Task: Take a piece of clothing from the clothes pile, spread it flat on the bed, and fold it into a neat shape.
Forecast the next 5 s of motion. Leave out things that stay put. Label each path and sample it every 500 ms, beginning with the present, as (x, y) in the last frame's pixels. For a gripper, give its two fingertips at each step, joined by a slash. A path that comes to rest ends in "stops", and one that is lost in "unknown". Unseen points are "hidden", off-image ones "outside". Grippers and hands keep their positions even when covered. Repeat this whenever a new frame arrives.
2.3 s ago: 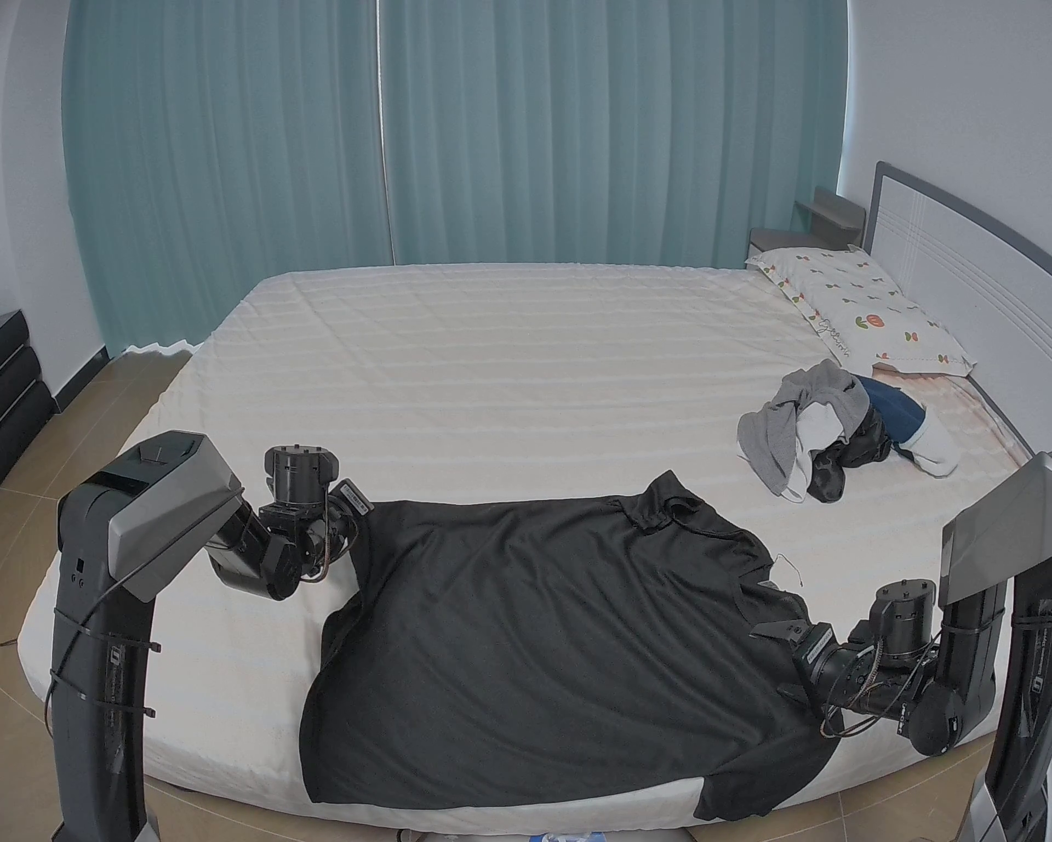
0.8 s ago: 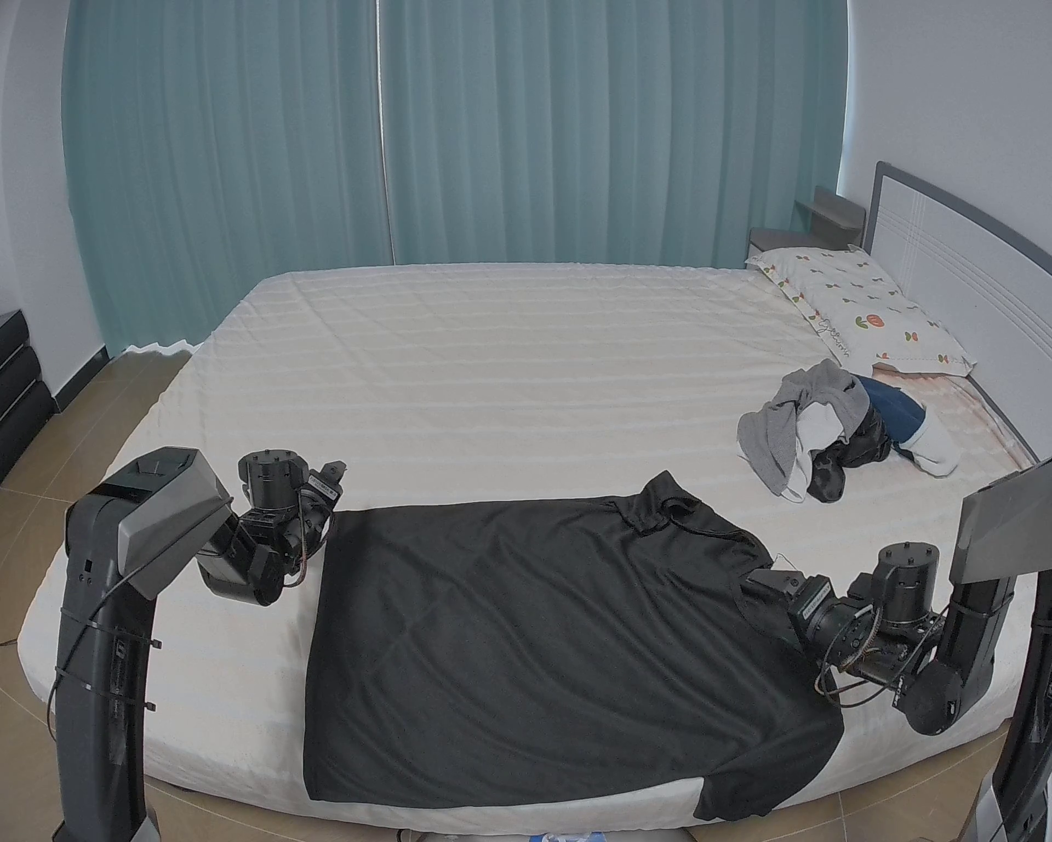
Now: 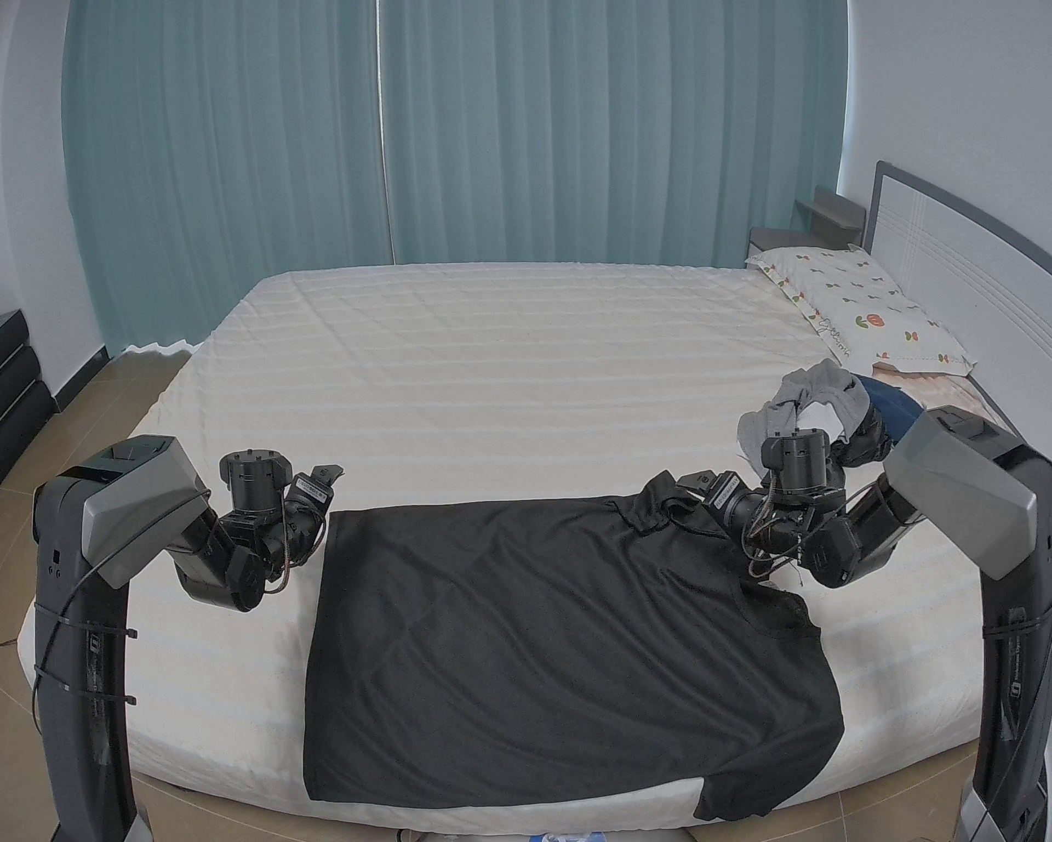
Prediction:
robot's left gripper: (315, 528)/(339, 471) (317, 530)/(342, 473) (318, 530)/(343, 473) (318, 530)/(343, 473) (318, 529)/(343, 472) (317, 528)/(343, 472) (318, 529)/(345, 473) (318, 529)/(345, 473) (318, 532)/(348, 479) (317, 531)/(349, 481) (319, 541)/(358, 497)
robot's right gripper: (683, 476)/(724, 523) (644, 471)/(688, 512) (654, 467)/(695, 507) (709, 419)/(744, 458) (699, 424)/(736, 463) (668, 461)/(709, 498) (714, 449)/(751, 488) (714, 451)/(755, 485) (717, 485)/(758, 513) (720, 487)/(761, 515) (733, 501)/(746, 511)

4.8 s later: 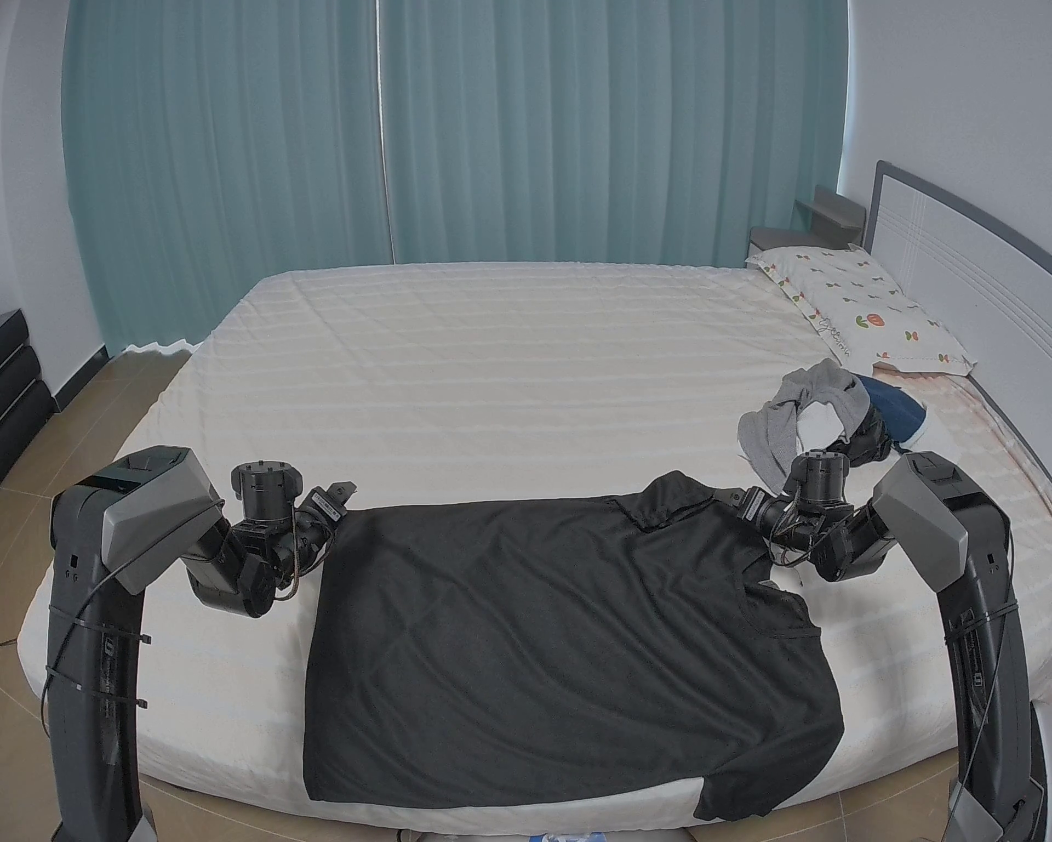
black T-shirt: (569, 650) (569, 650) (570, 648) (572, 638) (574, 631) (574, 636) (574, 639) (574, 640) (574, 640) (574, 638) (574, 629)
robot's left gripper: (316, 535)/(353, 489) (322, 554)/(365, 513) (341, 534)/(345, 530) (329, 501)/(331, 499) (321, 501)/(323, 498) (326, 505)/(328, 502) (328, 512)/(332, 507) (309, 529)/(346, 485) (295, 530)/(332, 483) (293, 643)/(333, 589) (306, 687)/(346, 633)
robot's right gripper: (721, 490)/(760, 517) (741, 493)/(744, 494) (744, 485)/(746, 486) (752, 454)/(754, 456) (749, 446)/(751, 448) (746, 455)/(748, 457) (737, 464)/(740, 466) (733, 454)/(772, 484) (765, 492)/(806, 529) (781, 558)/(810, 608) (779, 605)/(805, 658)

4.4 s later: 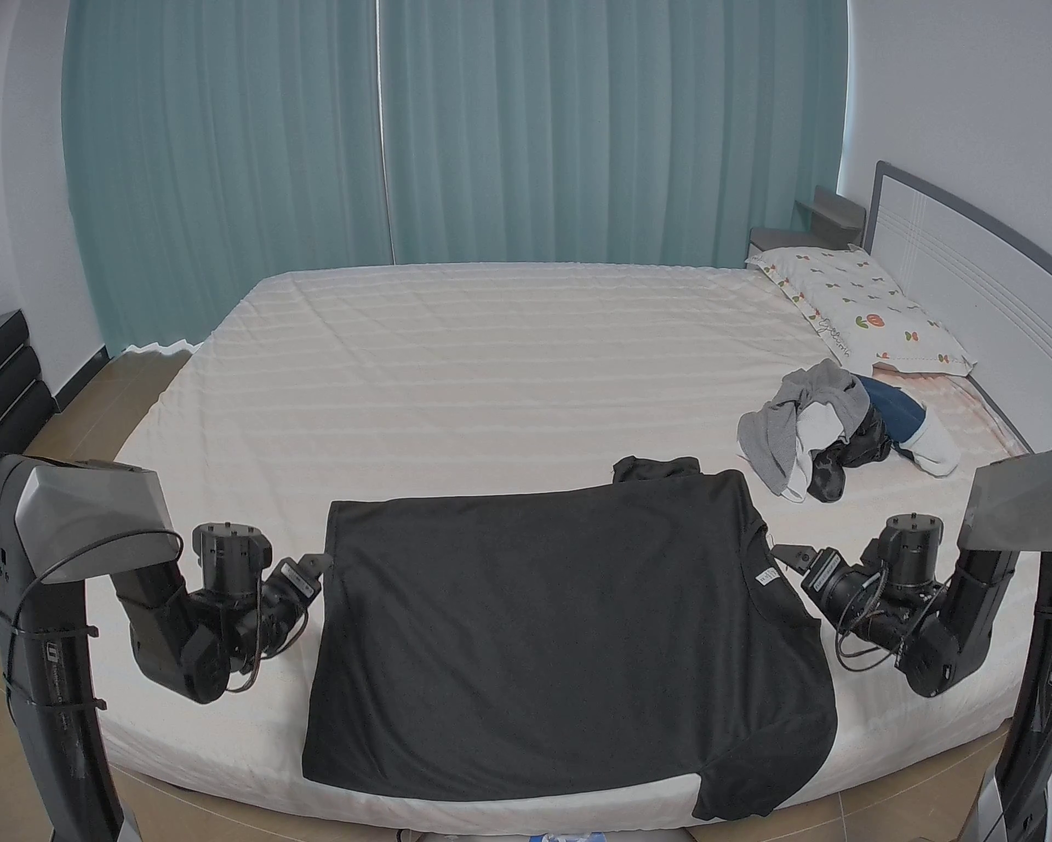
black T-shirt: (574, 640) (574, 631) (574, 622) (574, 617) (574, 617) (572, 615) (571, 614) (569, 612) (567, 612) (564, 599) (564, 599)
robot's left gripper: (289, 619)/(329, 566) (307, 685)/(346, 631) (299, 700)/(348, 657) (300, 717)/(362, 697) (313, 734)/(380, 724) (336, 741)/(341, 740) (334, 726)/(338, 725) (324, 720)/(327, 718) stops
robot's right gripper: (778, 546)/(812, 590) (780, 602)/(806, 654) (778, 609)/(805, 662) (777, 611)/(804, 663) (777, 611)/(804, 663) (778, 611)/(805, 663) (788, 630)/(828, 667) (796, 650)/(838, 682) (804, 641)/(809, 645) (801, 604)/(811, 612) (793, 605)/(829, 643)

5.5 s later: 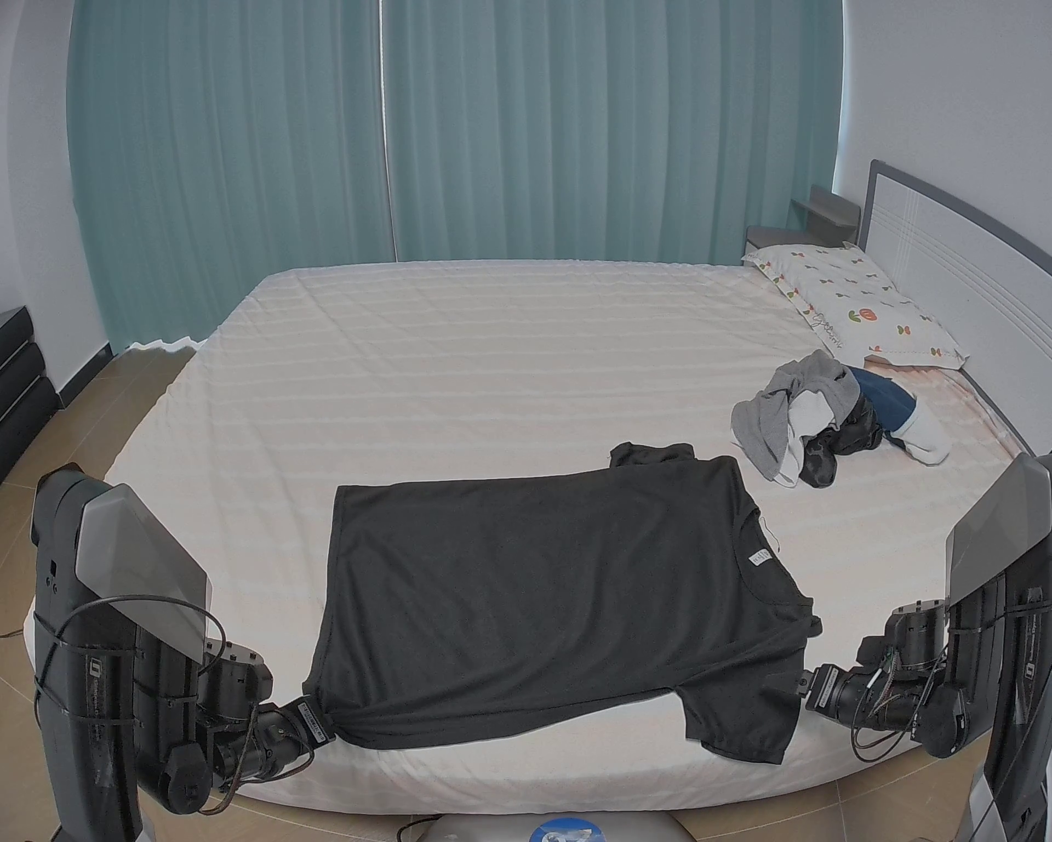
robot's left gripper: (325, 721)/(328, 719) (325, 721)/(328, 719) (324, 720)/(327, 719) (317, 712)/(320, 710) (299, 704)/(302, 703) (313, 721)/(316, 720) (296, 734)/(357, 714) (305, 728)/(364, 707) (315, 725)/(378, 708) (332, 728)/(353, 722) (323, 721)/(327, 720)
robot's right gripper: (768, 677)/(812, 698) (757, 666)/(799, 688) (795, 686)/(798, 687) (815, 692)/(817, 693) (827, 714)/(830, 714) (840, 712)/(843, 712) stops

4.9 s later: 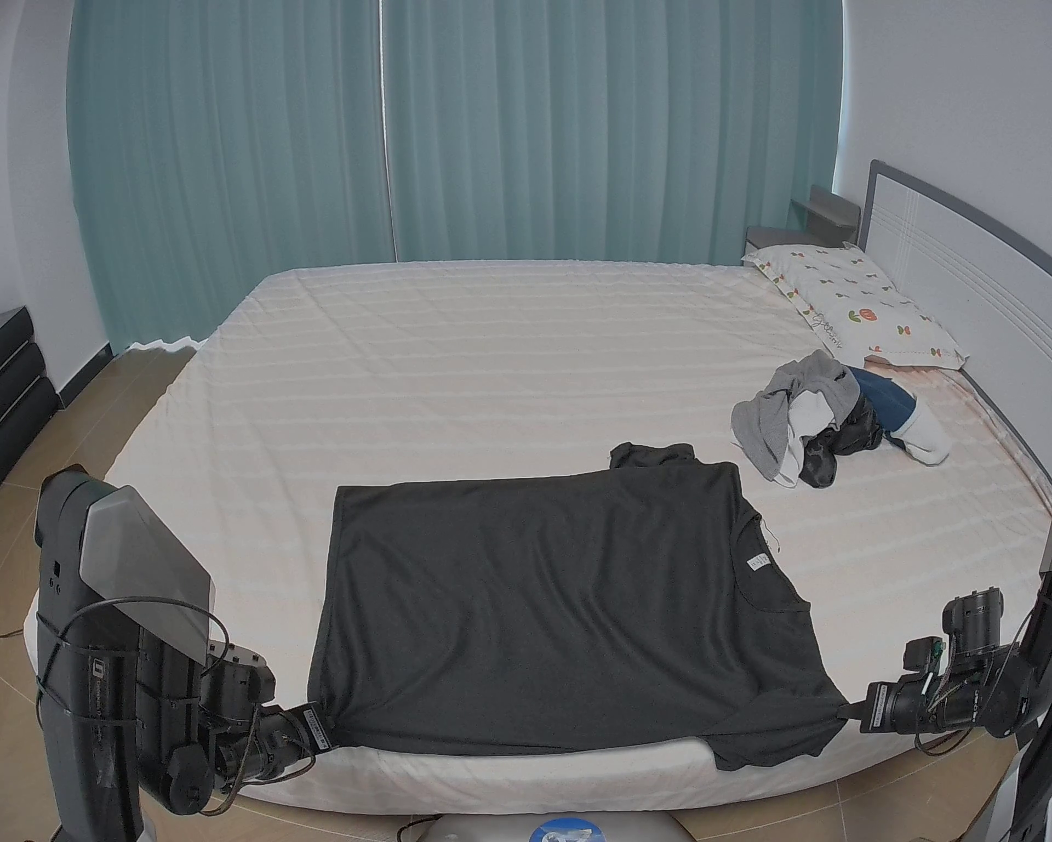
black T-shirt: (574, 610) (575, 617) (577, 627) (572, 654) (574, 650) (572, 638) (570, 627) (568, 622) (568, 623) (568, 613) (567, 606)
robot's left gripper: (326, 723)/(329, 722) (310, 713)/(313, 712) (296, 733)/(300, 733) (280, 772)/(284, 772) (280, 739)/(285, 739) (293, 678)/(297, 676) (297, 676)/(300, 673) (280, 725)/(283, 724) (283, 711)/(286, 709) (309, 643)/(311, 640) (309, 639)/(311, 636)
robot's right gripper: (843, 705)/(846, 705) (843, 726)/(846, 726) (843, 746)/(846, 745) (850, 767)/(853, 766) (855, 749)/(858, 748) (854, 659)/(857, 659) (848, 641)/(850, 641) (859, 674)/(862, 674) (859, 652)/(861, 652) (824, 624)/(827, 624) (801, 585)/(803, 586)

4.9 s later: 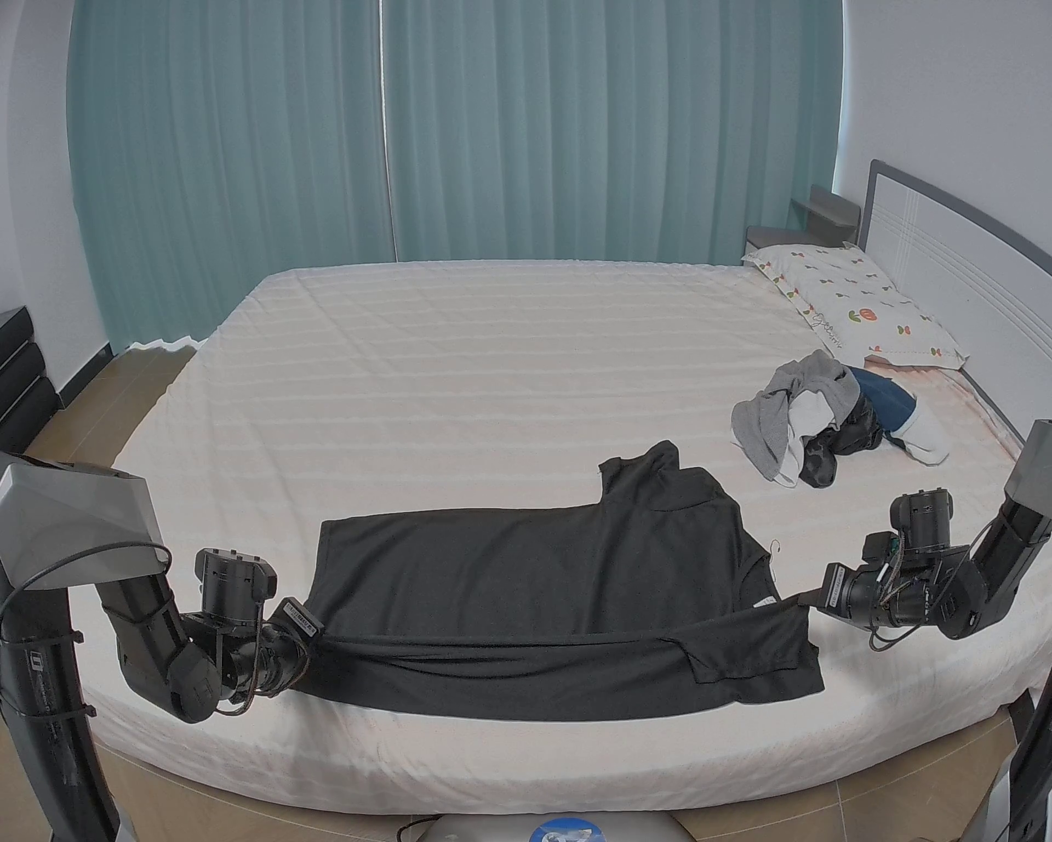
robot's left gripper: (311, 637)/(313, 634) (298, 634)/(300, 631) (300, 655)/(302, 652) (292, 615)/(294, 611) (311, 618)/(316, 609) (297, 630)/(319, 562) (296, 612)/(309, 539) (300, 627)/(314, 557) stops
robot's right gripper: (803, 590)/(805, 591) (805, 561)/(808, 563) (826, 555)/(828, 556) (806, 551)/(808, 553) (777, 575)/(781, 577) (760, 538)/(799, 581) (716, 597)/(757, 646) (704, 587)/(746, 635) (730, 615)/(732, 618) (746, 617)/(748, 620) (749, 652)/(753, 655)

